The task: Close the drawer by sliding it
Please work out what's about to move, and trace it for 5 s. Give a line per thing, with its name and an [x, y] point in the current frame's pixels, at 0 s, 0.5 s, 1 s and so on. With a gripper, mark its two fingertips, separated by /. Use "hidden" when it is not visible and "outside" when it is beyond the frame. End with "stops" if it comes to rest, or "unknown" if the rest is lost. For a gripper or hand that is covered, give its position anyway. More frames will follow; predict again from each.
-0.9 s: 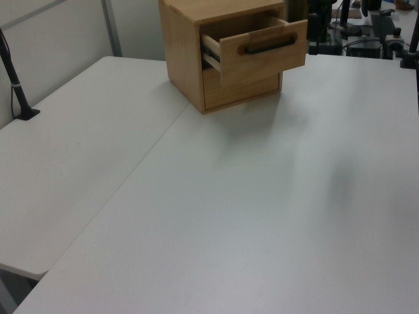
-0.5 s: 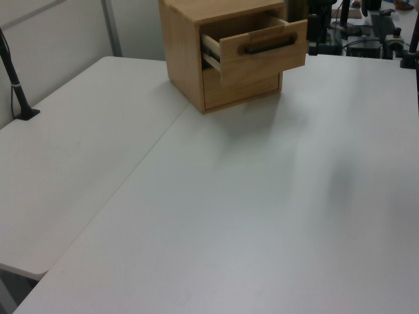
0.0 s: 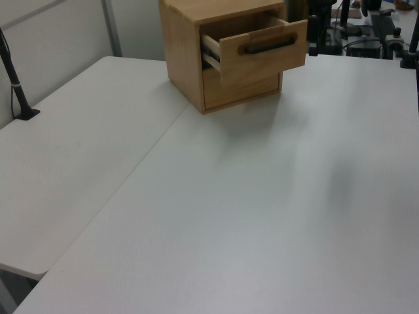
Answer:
wooden drawer with black handle: [255, 46] [255, 46] [255, 46] [255, 46] [255, 46] [255, 46] [254, 45] [248, 43] [243, 40] [241, 39] [240, 39]
gripper: [322, 45]/[314, 56] [318, 55]/[317, 57] [316, 58]/[315, 58] [299, 65]/[299, 65] [278, 72]/[277, 72] [269, 73]/[268, 73] [268, 67]/[267, 67] [264, 51]/[263, 51] [252, 46]/[252, 46] [250, 41]/[249, 41] [247, 44]/[247, 44]

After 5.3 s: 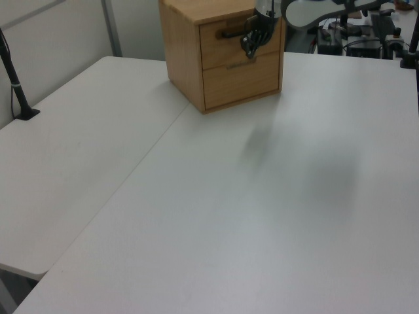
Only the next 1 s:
gripper: [250, 57]/[249, 58] [276, 69]/[275, 69] [307, 66]/[306, 68]

